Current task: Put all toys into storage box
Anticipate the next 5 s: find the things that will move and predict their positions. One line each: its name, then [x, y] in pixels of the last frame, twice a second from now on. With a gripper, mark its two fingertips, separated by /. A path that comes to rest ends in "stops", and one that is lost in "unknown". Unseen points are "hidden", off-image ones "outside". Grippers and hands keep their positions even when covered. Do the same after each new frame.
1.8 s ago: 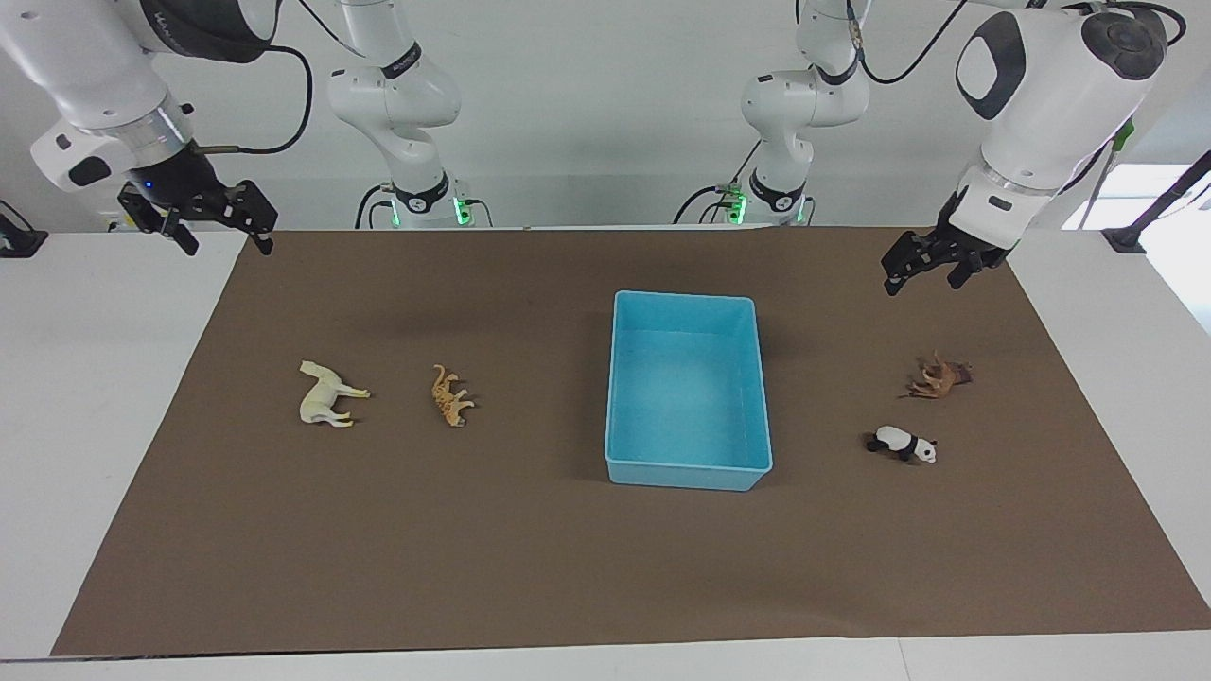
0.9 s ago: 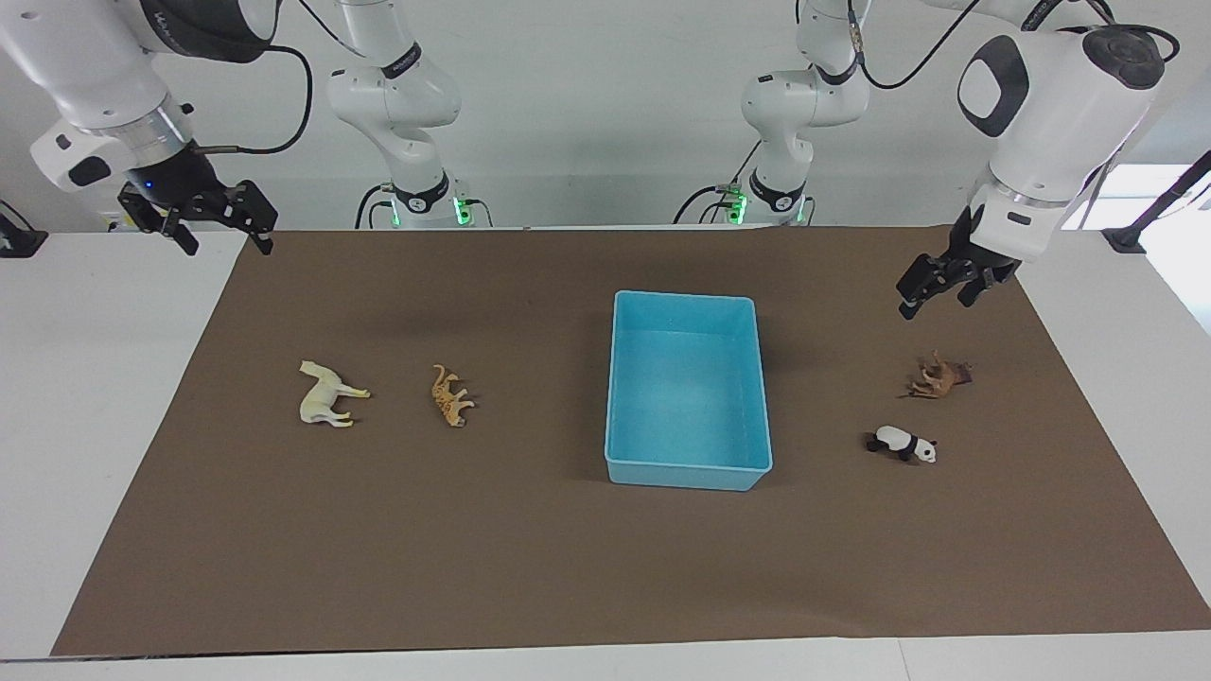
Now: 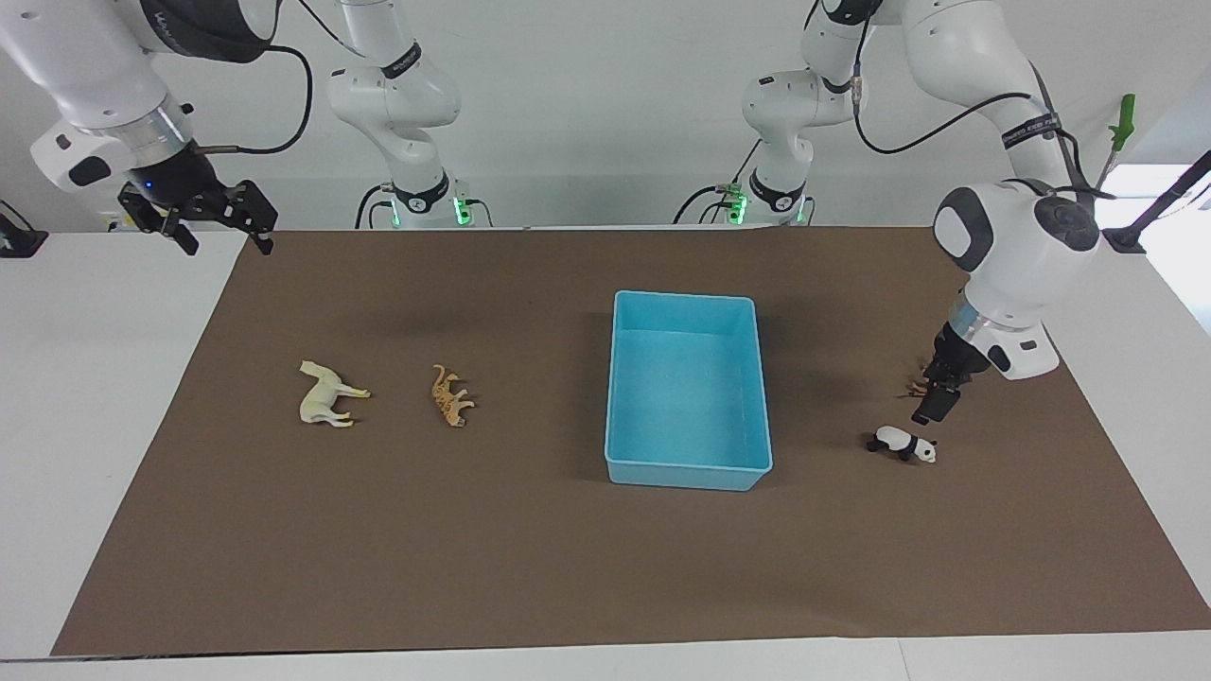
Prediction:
toy panda: [903, 445] [903, 444] [904, 442] [905, 439] [907, 428] [870, 408] [735, 385] [694, 393] stops
cream toy horse: [327, 395] [327, 395] [327, 395] [327, 395] [327, 395] [328, 395] [332, 395] [330, 394] [312, 399] [392, 400] [549, 379]
robot's left gripper: [923, 418]/[931, 378] [906, 444]/[909, 403] [908, 457]/[905, 416] [899, 450]/[898, 429] [904, 444]/[904, 426] [829, 410]/[831, 391] [692, 396]/[698, 380] [688, 389]/[701, 358] [797, 385]/[807, 343] [888, 370]/[914, 337] [909, 358]/[946, 336]
robot's right gripper: [196, 249]/[265, 249] [193, 263]/[264, 260] [204, 368]/[270, 365] [257, 407]/[314, 409] [303, 399]/[354, 404] [305, 393]/[354, 399] [307, 391]/[352, 397] [315, 390]/[336, 394] [298, 397]/[320, 401] [344, 389]/[369, 395] [547, 371]/[572, 377]

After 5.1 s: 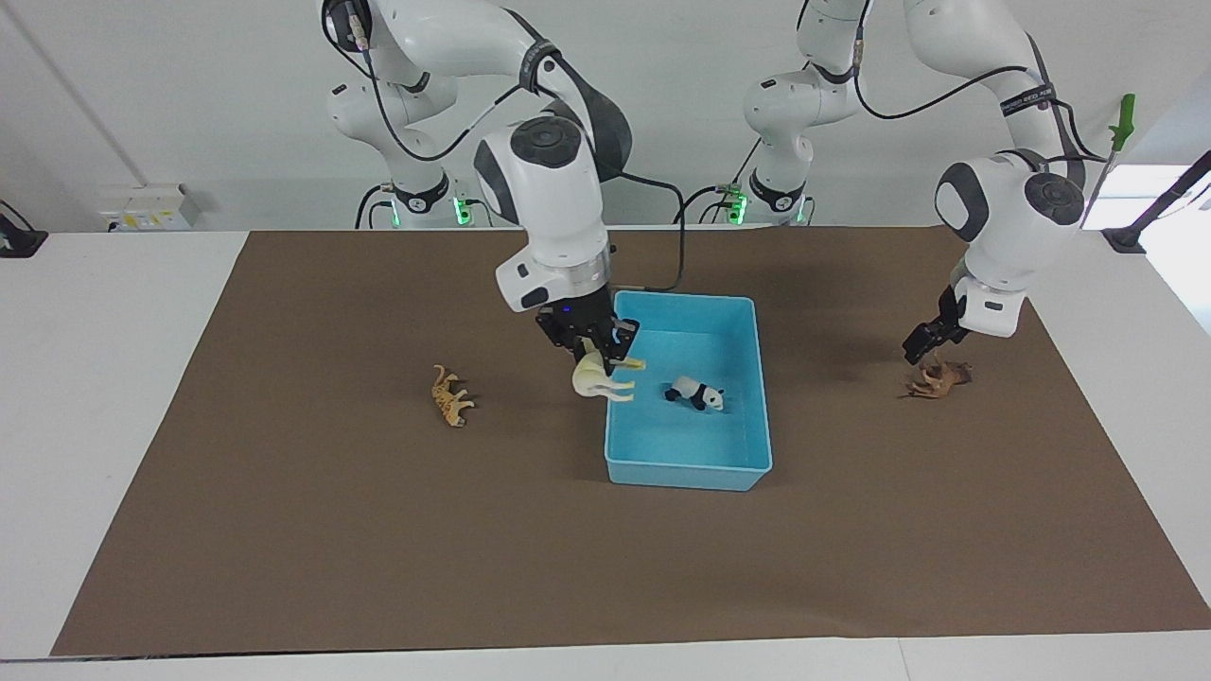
cream toy horse: [600, 371] [659, 347] [664, 376] stops
brown toy lion: [939, 378] [939, 378] [939, 378] [939, 378] [939, 378] [939, 379] [941, 383] [945, 382] [946, 380] [933, 381] [818, 367]
robot's left gripper: [914, 360]/[953, 340] [925, 373]/[963, 354] [925, 371]/[963, 352] [918, 374]/[955, 357] [913, 375]/[949, 358] [914, 376]/[947, 360] [922, 375]/[937, 367] [928, 373]/[932, 370] [931, 374]/[935, 372] [906, 375]/[910, 372] [750, 361]/[753, 357]
robot's right gripper: [586, 365]/[611, 371] [638, 331]/[678, 340] [501, 352]/[560, 366] [372, 426]/[436, 419] [399, 409]/[456, 398] [408, 405]/[461, 390] [423, 401]/[473, 386] [424, 398]/[472, 384] [433, 400]/[459, 393] [423, 401]/[443, 396] [437, 370]/[460, 368]

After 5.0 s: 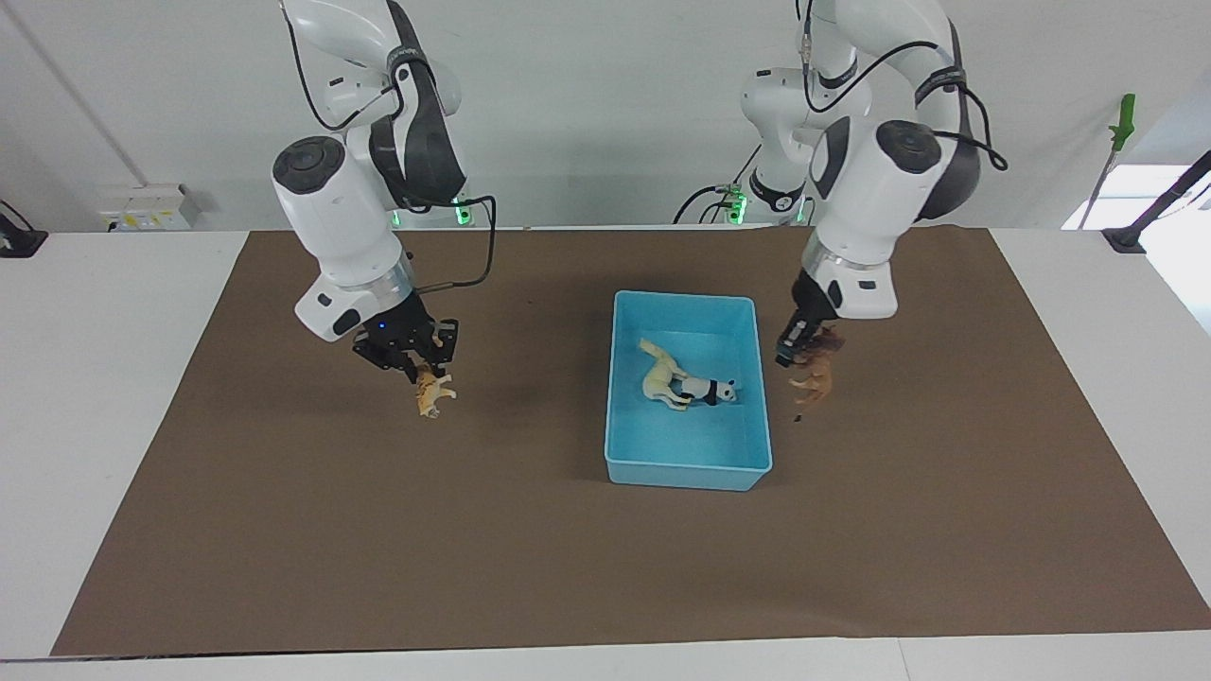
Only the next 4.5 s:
orange toy tiger: [430, 388] [538, 362] [605, 345] [638, 358] stops
brown toy lion: [817, 367] [726, 380] [713, 421] [710, 431] stops
robot's left gripper: [749, 361]/[752, 357] [689, 376]/[700, 366] [732, 378]/[756, 346] [859, 360]/[886, 329] [876, 314]/[929, 301] [875, 298]/[933, 291] [865, 287]/[923, 282] [866, 291]/[923, 286] stops
robot's right gripper: [438, 370]/[460, 368] [576, 337]/[598, 337] [615, 331]/[636, 330] [615, 311]/[669, 310] [507, 340]/[569, 339] [329, 314]/[396, 314] [236, 276]/[302, 275] [231, 246]/[297, 246] [216, 247]/[283, 249] [218, 248]/[285, 250]

